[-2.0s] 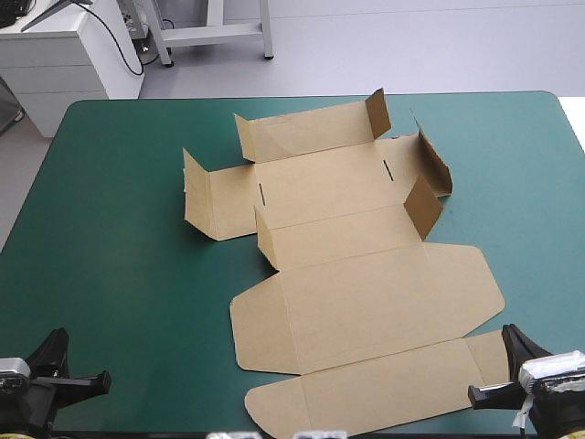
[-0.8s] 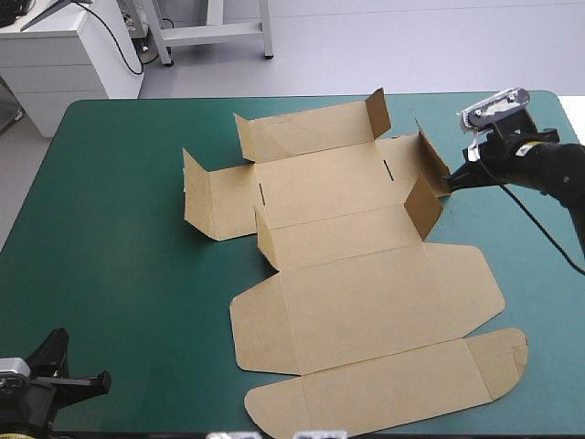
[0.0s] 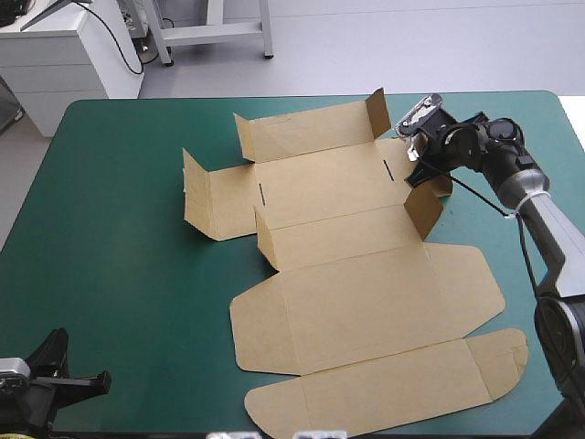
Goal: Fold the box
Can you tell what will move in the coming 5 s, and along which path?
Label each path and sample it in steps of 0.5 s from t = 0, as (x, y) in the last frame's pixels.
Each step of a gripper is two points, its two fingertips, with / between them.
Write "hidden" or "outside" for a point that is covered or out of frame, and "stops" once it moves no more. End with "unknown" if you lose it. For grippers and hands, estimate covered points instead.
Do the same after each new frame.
brown cardboard box: (355, 265) (355, 265) (355, 265) (359, 264) (362, 264) (361, 265) (361, 265) (361, 265) (361, 265) (364, 268) (352, 284)
right gripper: (420, 167)/(441, 152) (417, 164)/(439, 150) (425, 165)/(435, 158) (426, 150)/(433, 145) (427, 142)/(432, 139) (427, 143)/(432, 140) (426, 157)/(442, 145) (425, 167)/(443, 155) (429, 165)/(438, 159) (422, 150)/(428, 147) (388, 153)/(392, 149)

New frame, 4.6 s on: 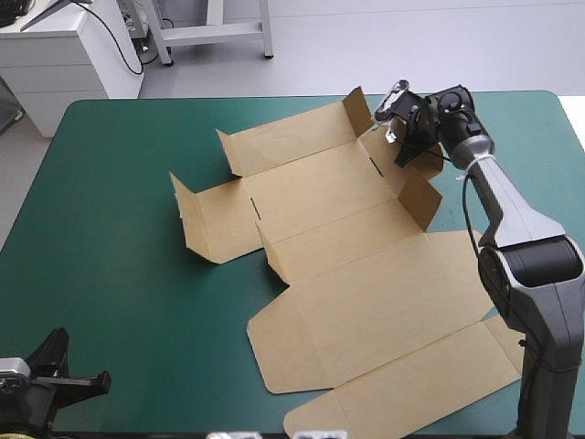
brown cardboard box: (361, 272) (350, 287) (337, 297) (324, 303) (311, 304) (299, 304) (289, 304) (295, 304) (293, 290) stops
left gripper: (57, 330)/(64, 330) (57, 330)/(64, 330) (57, 330)/(64, 330) (57, 330)/(64, 330) (57, 330)/(64, 330) (57, 330)/(64, 330) (57, 330)/(64, 330) (57, 330)/(64, 330) (57, 330)/(64, 330) (56, 329)/(63, 329) (54, 298)/(62, 298)
right gripper: (417, 151)/(422, 147) (379, 154)/(384, 150) (346, 161)/(349, 156) (314, 170)/(317, 165) (287, 179)/(289, 173) (261, 188)/(262, 182) (239, 195)/(239, 188) (237, 186)/(237, 179) (241, 176)/(242, 165) (242, 182)/(246, 145) (292, 177)/(306, 144)

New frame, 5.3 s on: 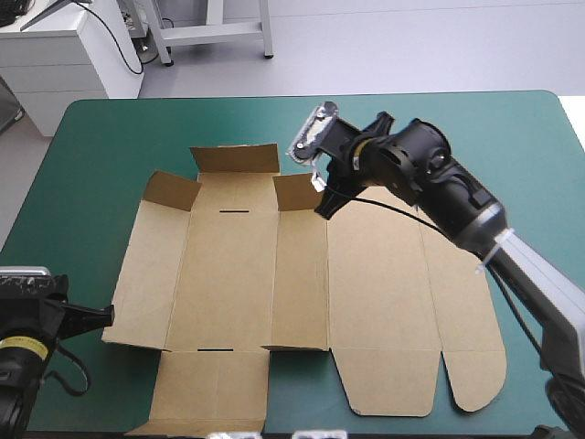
left gripper: (53, 276)/(61, 276) (66, 248)/(74, 248) (83, 241)/(86, 245) (97, 242)/(93, 250) (108, 256)/(93, 266) (118, 270)/(93, 282) (136, 275)/(107, 289) (156, 274)/(126, 290) (166, 282)/(141, 293) (164, 295)/(157, 298) (156, 301)/(151, 303)
right gripper: (331, 175)/(349, 141) (399, 190)/(420, 160) (416, 194)/(438, 166) (427, 196)/(449, 171) stops

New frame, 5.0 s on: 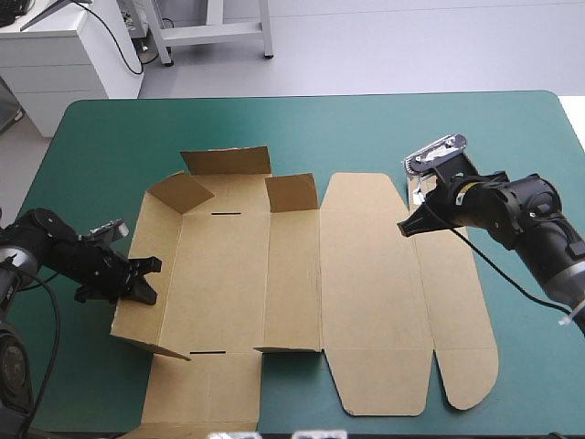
brown cardboard box: (290, 289) (282, 302) (293, 290) (302, 288) (308, 290) (318, 298) (321, 301) stops
left gripper: (155, 301)/(151, 303) (146, 264)/(141, 265) (196, 194)/(192, 190) (243, 172)/(240, 165) (260, 180)/(259, 173) (269, 207)/(269, 200) (272, 216)/(272, 209) stops
right gripper: (427, 198)/(449, 173) (427, 198)/(449, 173) (428, 201)/(450, 175) (428, 201)/(450, 176) (428, 201)/(450, 176) (428, 198)/(447, 178) (428, 182)/(442, 169) (429, 163)/(437, 155) (429, 162)/(433, 157) (439, 184)/(440, 178) (436, 218)/(436, 209)

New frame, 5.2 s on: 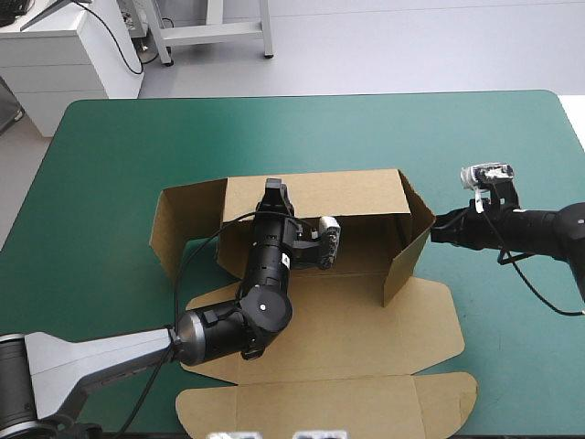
brown cardboard box: (317, 305) (317, 305) (316, 304) (317, 304) (317, 304) (322, 302) (328, 300) (333, 298) (340, 294) (346, 289) (348, 287)
left gripper: (275, 219)/(275, 212) (275, 219)/(275, 212) (275, 219)/(275, 212) (275, 219)/(275, 212) (275, 219)/(275, 212) (276, 221)/(277, 205) (278, 224)/(280, 197) (280, 228)/(283, 188) (275, 214)/(270, 176) (270, 201)/(257, 164) (203, 161)/(177, 134)
right gripper: (427, 236)/(427, 224) (416, 244)/(427, 227) (404, 246)/(425, 226) (389, 238)/(417, 218) (375, 230)/(409, 210) (378, 223)/(408, 205) (387, 216)/(410, 202) (396, 209)/(411, 199) (396, 197)/(408, 190) (397, 185)/(405, 180) (397, 179)/(404, 176)

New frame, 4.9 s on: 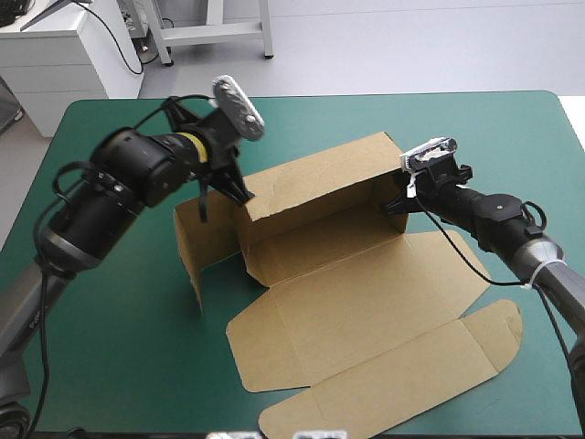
brown cardboard box: (348, 287) (348, 287) (352, 286) (360, 282) (359, 282) (349, 285) (346, 293) (349, 299) (346, 286) stops
left gripper: (222, 167)/(194, 138) (133, 153)/(112, 138) (88, 163)/(70, 158) (90, 170)/(79, 167) (92, 176)/(85, 173) (94, 180)/(88, 176) (96, 182)/(90, 178) (96, 182)/(90, 178) (95, 179)/(89, 175) stops
right gripper: (397, 179)/(404, 176) (397, 179)/(404, 176) (400, 177)/(407, 174) (409, 173)/(415, 169) (412, 173)/(418, 169) (411, 176)/(418, 173) (414, 185)/(421, 183) (415, 191)/(423, 189) (399, 178)/(414, 175) (388, 183)/(417, 178) (388, 194)/(420, 191)

